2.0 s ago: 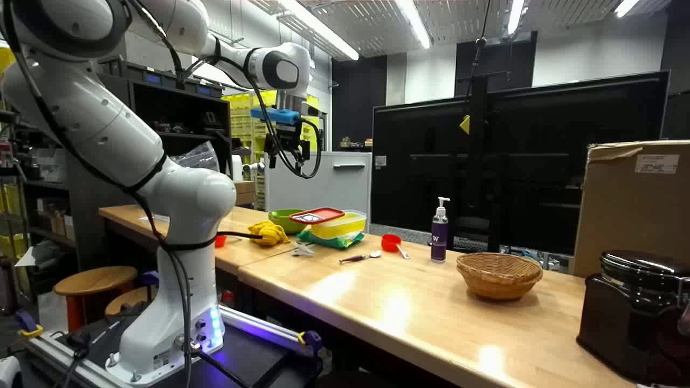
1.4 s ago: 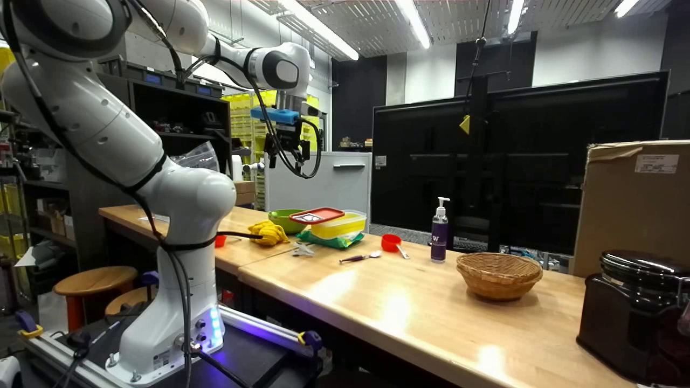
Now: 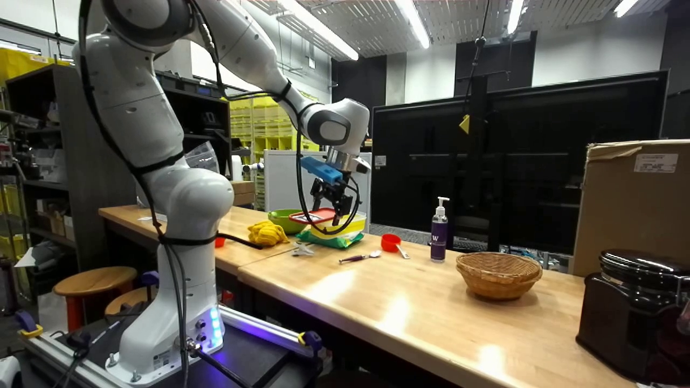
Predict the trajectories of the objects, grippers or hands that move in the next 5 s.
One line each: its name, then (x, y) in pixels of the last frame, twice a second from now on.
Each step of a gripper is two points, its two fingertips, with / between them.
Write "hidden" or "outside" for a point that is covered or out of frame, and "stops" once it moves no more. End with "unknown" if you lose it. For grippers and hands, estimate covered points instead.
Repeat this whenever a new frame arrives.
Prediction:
gripper: (335, 225)/(317, 212) (339, 227)/(321, 215) (336, 231)/(318, 219) (331, 232)/(311, 226) (331, 234)/(311, 227) (337, 244)/(318, 237) (347, 243)/(328, 236) (352, 249)/(333, 241) (351, 250)/(333, 242) (357, 261)/(338, 254) (362, 264)/(343, 259)

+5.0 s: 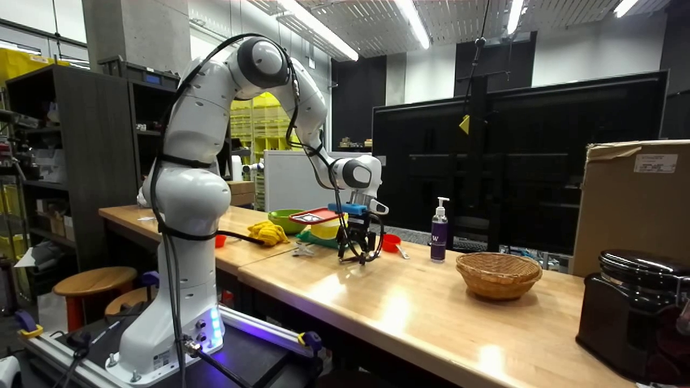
spoon with purple handle: (360, 258) (360, 258) (360, 258) (360, 257) (357, 255) (369, 239) (381, 223) (369, 202) (346, 192) (321, 185) (308, 181)
gripper: (362, 264)/(343, 259) (362, 264)/(343, 258) (362, 264)/(343, 258) (354, 261)/(344, 258) (350, 260)/(348, 259) (369, 257)/(367, 256) (378, 221)/(376, 222) (361, 195)/(358, 196) (339, 182)/(336, 183) (319, 179)/(316, 180) (308, 174)/(304, 174)

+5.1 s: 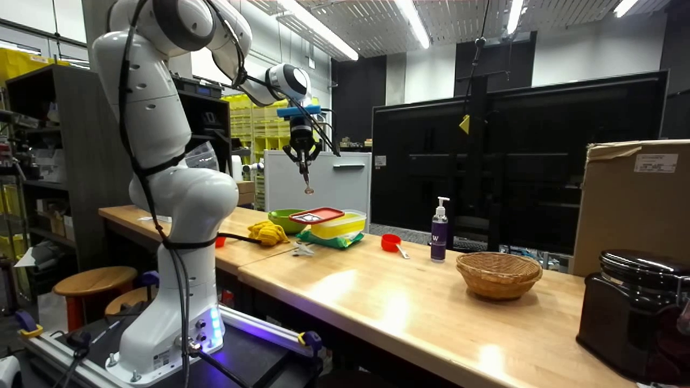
spoon with purple handle: (306, 181) (305, 189) (303, 192) (298, 194) (297, 198) (298, 199) (300, 199) (301, 201) (303, 204) (304, 207) (303, 211)
gripper: (307, 174)/(304, 174) (309, 183)/(306, 183) (307, 184)/(304, 184) (301, 185)/(299, 185) (301, 190)/(299, 190) (302, 192)/(300, 192) (305, 189)/(302, 189) (307, 192)/(304, 192) (308, 198)/(305, 198) (308, 203)/(306, 202) (304, 204)/(302, 204)

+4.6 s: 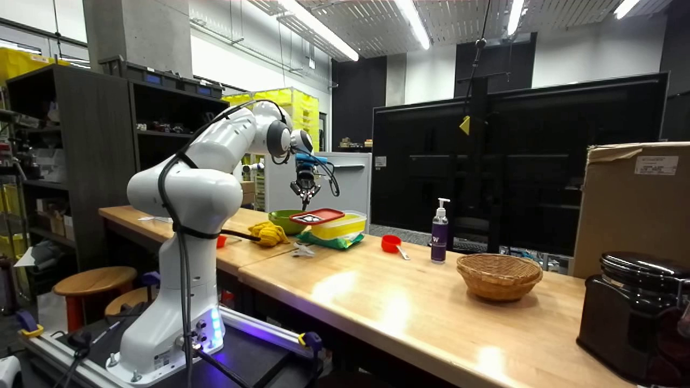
spoon with purple handle: (304, 208) (303, 212) (302, 216) (301, 217) (300, 217) (299, 218) (299, 216) (297, 214) (289, 213) (290, 211) (294, 209)
gripper: (308, 203)/(305, 203) (304, 205)/(301, 205) (304, 213)/(302, 212) (307, 216)/(304, 216) (305, 215)/(302, 214) (299, 214)/(297, 214) (300, 211)/(297, 211) (299, 207)/(297, 207) (292, 204)/(289, 205) (290, 201)/(288, 201) (298, 199)/(295, 199)

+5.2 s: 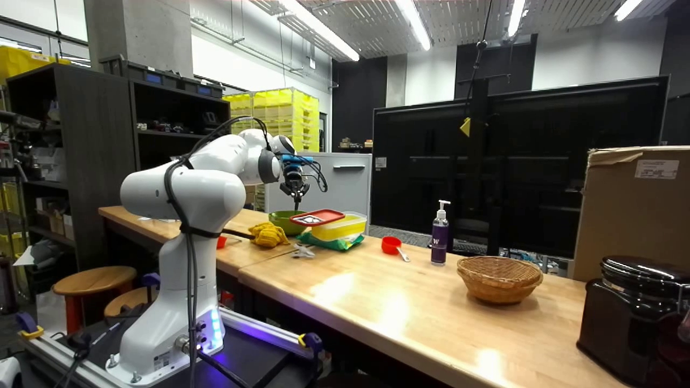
spoon with purple handle: (296, 210) (296, 214) (295, 217) (290, 219) (295, 220) (300, 220) (303, 217) (307, 209) (318, 198) (329, 188) (348, 173)
gripper: (300, 200)/(297, 200) (300, 206)/(297, 206) (296, 210)/(294, 210) (293, 211)/(290, 211) (298, 214)/(296, 214) (303, 217)/(300, 217) (305, 212)/(303, 212) (310, 200)/(307, 200) (320, 186)/(318, 187) (327, 176)/(325, 178) (345, 160)/(343, 161)

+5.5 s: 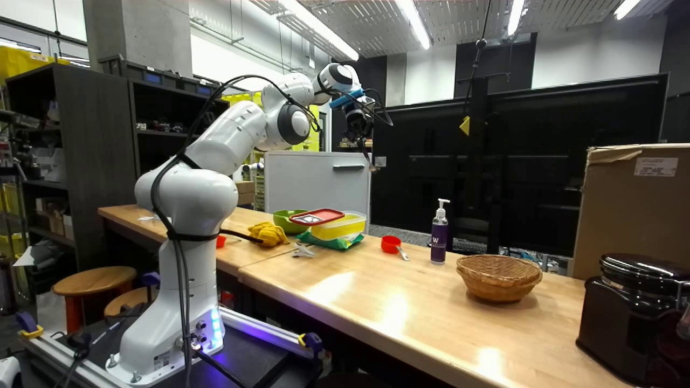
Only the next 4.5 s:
spoon with purple handle: (368, 158) (375, 159) (383, 160) (395, 162) (424, 166) (440, 170) (444, 178) stops
gripper: (364, 148)/(361, 149) (374, 141)/(371, 142) (377, 142)/(375, 142) (386, 145)/(385, 145) (416, 151)/(414, 152) (431, 159)/(429, 160) (436, 167)/(434, 168) stops

